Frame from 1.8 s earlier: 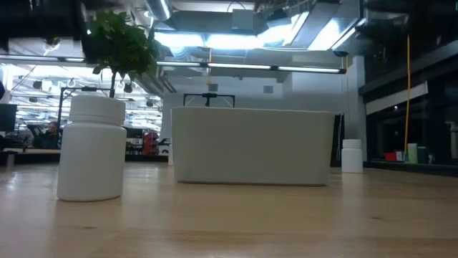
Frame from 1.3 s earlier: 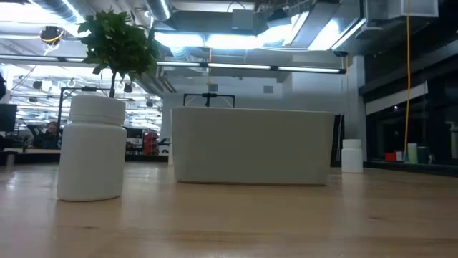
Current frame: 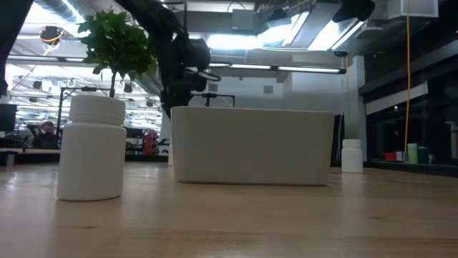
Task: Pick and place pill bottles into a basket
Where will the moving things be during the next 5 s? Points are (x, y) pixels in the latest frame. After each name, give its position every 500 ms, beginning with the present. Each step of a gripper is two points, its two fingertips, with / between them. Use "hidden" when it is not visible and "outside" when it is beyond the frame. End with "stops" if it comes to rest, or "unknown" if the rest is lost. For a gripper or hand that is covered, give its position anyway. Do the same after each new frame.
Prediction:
white pill bottle: (177, 152) (177, 152) (178, 152) (190, 109) (209, 36) (238, 45) (242, 92) (233, 109) hidden hidden hidden
robot's left gripper: (178, 130)/(184, 129) (176, 147)/(182, 147) (176, 147)/(179, 147) (192, 122)/(193, 121) (217, 7)/outside (239, 39)/(235, 26) (236, 99)/(233, 92) (206, 122)/(202, 118) (205, 121)/(203, 116) (210, 112)/(209, 106) (229, 38)/(234, 31)
robot's right gripper: outside/(336, 16) outside/(335, 12) outside/(334, 12) outside/(334, 12) outside/(329, 5) outside/(325, 2) outside/(326, 0) outside/(330, 1) outside outside (355, 52)/(349, 62)

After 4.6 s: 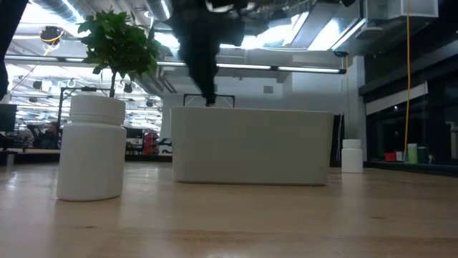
white pill bottle: (352, 156) (352, 156) (352, 156) (352, 156) (338, 109) (309, 41) (277, 56) (276, 109) hidden hidden hidden
white rectangular basket: (252, 146) (252, 146) (252, 146) (252, 146) (252, 146) (252, 146) (252, 146) (252, 146) (252, 146) (258, 146) (263, 146)
robot's left gripper: (214, 104)/(212, 97) (232, 28)/(238, 21) (236, 8)/(244, 1) (235, 7)/outside (220, 14)/(228, 15) (192, 26)/(200, 31) (191, 27)/(198, 33) (187, 17)/(194, 21) (189, 14)/(198, 17) stops
robot's right gripper: outside (354, 62)/(349, 71) (350, 139)/(351, 140) (355, 155)/(355, 155) (343, 121)/(343, 124) outside (269, 60)/(263, 67) (295, 121)/(289, 122) (293, 129)/(286, 129) (292, 143)/(286, 144) (294, 118)/(287, 124)

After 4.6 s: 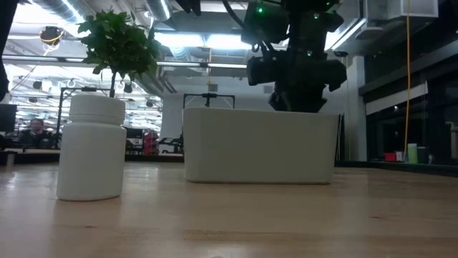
robot's left gripper: (190, 15)/(199, 17) (190, 15)/(199, 17) (186, 2)/(195, 4) outside outside outside outside outside outside outside outside
robot's right gripper: (290, 142)/(284, 143) (283, 90)/(278, 100) (263, 87)/(268, 93) (268, 120)/(273, 124) (261, 143)/(266, 145) (264, 152)/(267, 153) (266, 133)/(266, 136) (242, 59)/(241, 66) (252, 91)/(250, 96) (257, 122)/(255, 126) (259, 135)/(257, 138)

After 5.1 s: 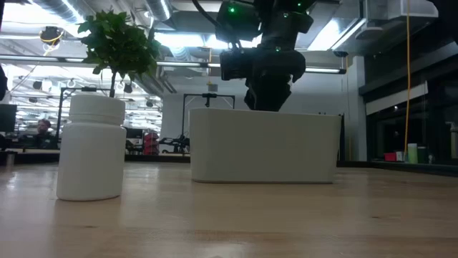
robot's left gripper: outside outside outside (183, 5)/outside (176, 34)/(177, 39) (179, 38)/(182, 39) (176, 36)/(182, 32) stops
robot's right gripper: (256, 133)/(253, 137) (250, 118)/(248, 125) (262, 51)/(263, 56) outside outside outside outside outside outside outside outside

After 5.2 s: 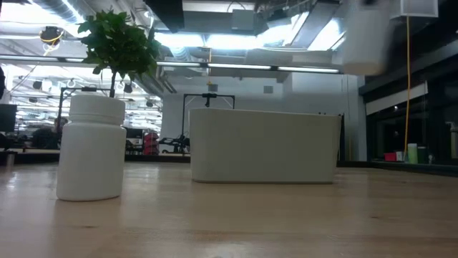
white pill bottle: (366, 33) (286, 76) (270, 119) hidden hidden hidden hidden hidden hidden hidden hidden
robot's left gripper: (176, 34)/(182, 30) (168, 5)/outside outside outside outside outside (146, 12)/outside (139, 11)/outside (127, 74)/(126, 42) (98, 97)/(83, 49) (108, 137)/(90, 114)
robot's right gripper: outside/(377, 14) (280, 47)/(286, 58) (267, 102)/(272, 108) (274, 123)/(278, 128) (275, 120)/(281, 129) (244, 41)/(252, 62) outside outside outside outside outside

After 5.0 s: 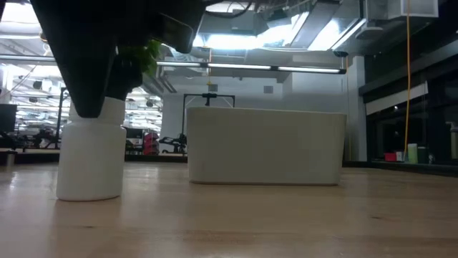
white pill bottle: (92, 148) (94, 139) (144, 66) (198, 67) (222, 82) hidden hidden hidden hidden hidden hidden
robot's left gripper: (108, 137)/(90, 114) (102, 129)/(94, 115) (148, 63)/(147, 42) (218, 44)/(222, 29) (219, 74)/(222, 64) (210, 110)/(212, 103) (201, 127)/(203, 121) (199, 128)/(203, 117) (194, 47)/(198, 13) outside outside

